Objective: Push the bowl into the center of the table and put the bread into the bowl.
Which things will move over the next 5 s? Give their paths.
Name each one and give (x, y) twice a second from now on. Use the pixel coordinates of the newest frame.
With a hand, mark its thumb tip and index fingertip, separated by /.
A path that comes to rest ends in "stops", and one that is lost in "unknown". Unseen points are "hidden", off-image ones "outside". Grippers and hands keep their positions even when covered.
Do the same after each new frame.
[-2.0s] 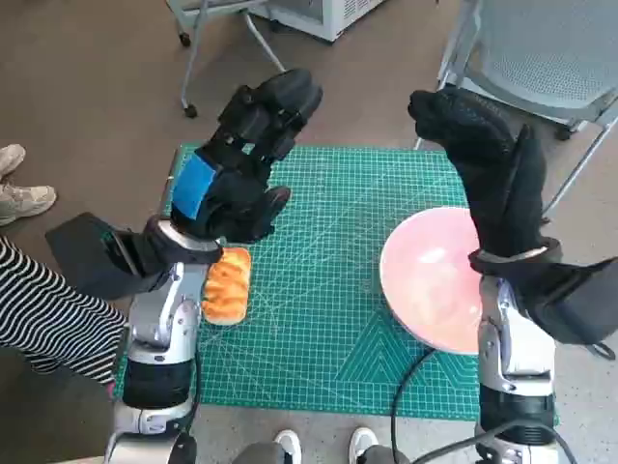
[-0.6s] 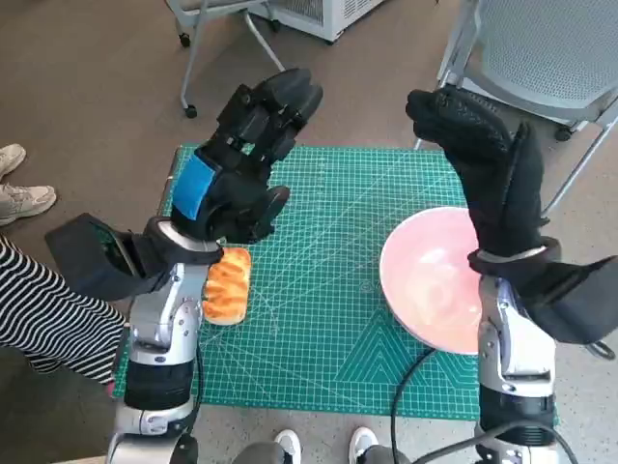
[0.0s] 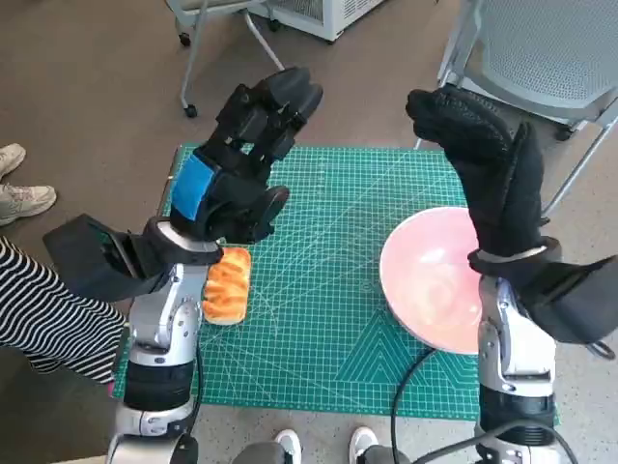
pink bowl: (461, 280) (461, 280) (461, 280) (461, 280) (461, 280) (461, 280) (461, 280) (461, 280) (437, 267) (397, 261) (367, 250)
left robot hand: (284, 191)/(304, 72) (284, 191)/(304, 73) (286, 190)/(305, 74) (285, 191)/(305, 75) (282, 193)/(300, 76) (282, 194)/(300, 77) (282, 197)/(299, 79) (275, 198)/(290, 76) (264, 195)/(278, 74) (261, 196)/(272, 74) (254, 196)/(260, 77)
right robot hand: (526, 125)/(412, 99) (526, 126)/(412, 99) (528, 127)/(412, 99) (571, 130)/(448, 102) (616, 155)/(552, 126) outside (616, 258)/(598, 213) (614, 244)/(539, 218) (567, 226)/(500, 204) (527, 198)/(461, 180) (499, 171)/(431, 157)

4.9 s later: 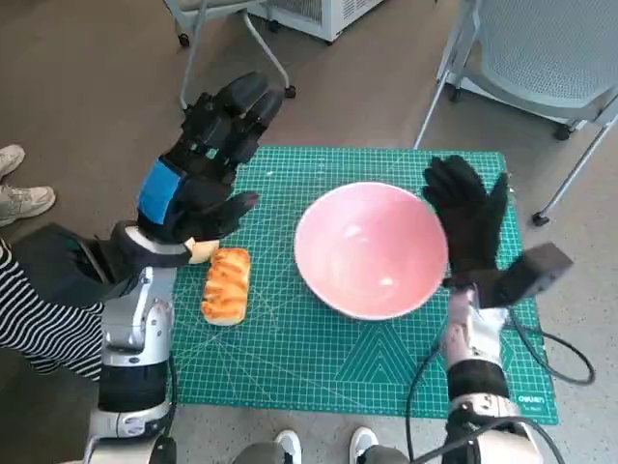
pink bowl: (371, 251) (352, 245) stops
left robot hand: (255, 196)/(261, 77) (249, 197)/(255, 77) (245, 205)/(247, 85) (249, 204)/(251, 85) (265, 201)/(272, 78) (274, 205)/(290, 78) (261, 221)/(286, 96) (197, 239)/(244, 141) (178, 276)/(252, 235) (182, 286)/(256, 255) (188, 293)/(260, 270)
right robot hand: (503, 175)/(436, 160) (481, 153)/(414, 144) (494, 137)/(424, 127) (521, 133)/(432, 104) (514, 148)/(406, 114) (520, 142)/(409, 112) (524, 141)/(413, 109) (525, 144)/(417, 113) (524, 143)/(418, 114) (533, 144)/(422, 113) (538, 148)/(426, 116)

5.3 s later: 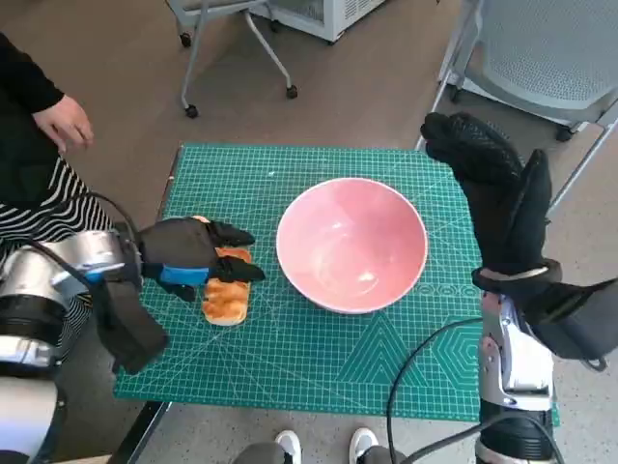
long ridged bread loaf: (227, 286) (228, 285) (230, 284) (224, 279) (215, 270) (228, 246) (287, 220) (340, 235) (351, 245) (363, 254) (362, 259)
left robot hand: (192, 297)/(263, 276) (204, 300)/(264, 285) (209, 294)/(259, 288) (205, 289)/(253, 285) (193, 280)/(243, 276) (201, 257)/(257, 249) (256, 227)/(320, 212) (311, 240)/(381, 230) (312, 247)/(390, 225) (313, 254)/(399, 220) (282, 252)/(364, 204)
right robot hand: (539, 152)/(428, 120) (540, 155)/(429, 123) (542, 159)/(431, 126) (544, 162)/(434, 129) (551, 162)/(440, 129) (555, 163)/(443, 130) (559, 165)/(446, 130) (562, 168)/(448, 132) (565, 170)/(450, 133) stops

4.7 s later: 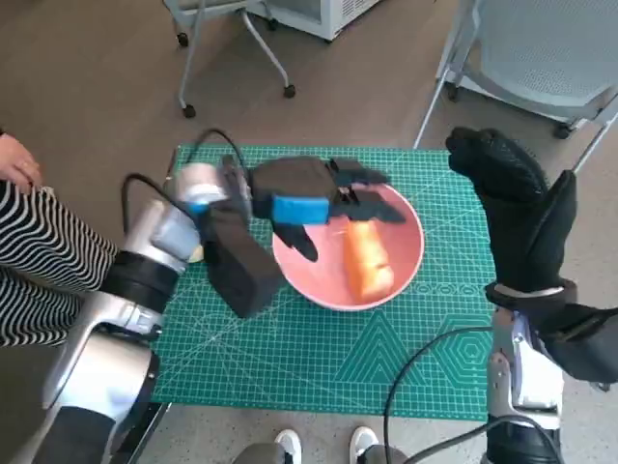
long ridged bread loaf: (367, 258) (358, 259) (349, 260) (337, 263) stops
round bread bun: (191, 238) (191, 238) (191, 238) (191, 238) (191, 238) (191, 238) (188, 237) (185, 236) (185, 213) (190, 159) (243, 170)
left robot hand: (314, 257)/(403, 218) (260, 249)/(338, 194) (206, 241)/(274, 170) (171, 242)/(231, 160) (169, 255)/(225, 179) (175, 273)/(228, 206) (178, 267)/(222, 218) (181, 261)/(216, 230) (187, 235)/(215, 216) (195, 181)/(222, 161) (244, 192)/(274, 177)

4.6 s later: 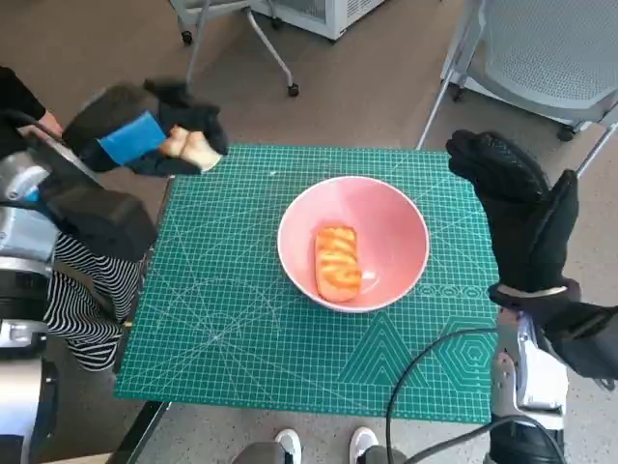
round bread bun: (191, 148) (256, 175) (320, 202) (362, 227) (369, 244) (375, 250) stops
left robot hand: (197, 170)/(223, 150) (255, 197)/(286, 184) (314, 224)/(349, 219) (351, 248)/(391, 245) (355, 263)/(402, 248) (346, 255)/(417, 209) (329, 227)/(399, 148) (312, 199)/(351, 80) (295, 177)/(302, 40) (298, 180)/(306, 48) (302, 182)/(309, 55)
right robot hand: (570, 173)/(455, 137) (572, 174)/(456, 138) (573, 175)/(457, 139) (578, 178)/(461, 140) (587, 182)/(467, 140) (592, 178)/(471, 137) (594, 168)/(469, 128) (599, 149)/(464, 102) (592, 125)/(452, 83) (586, 123)/(451, 81) (580, 121)/(450, 80)

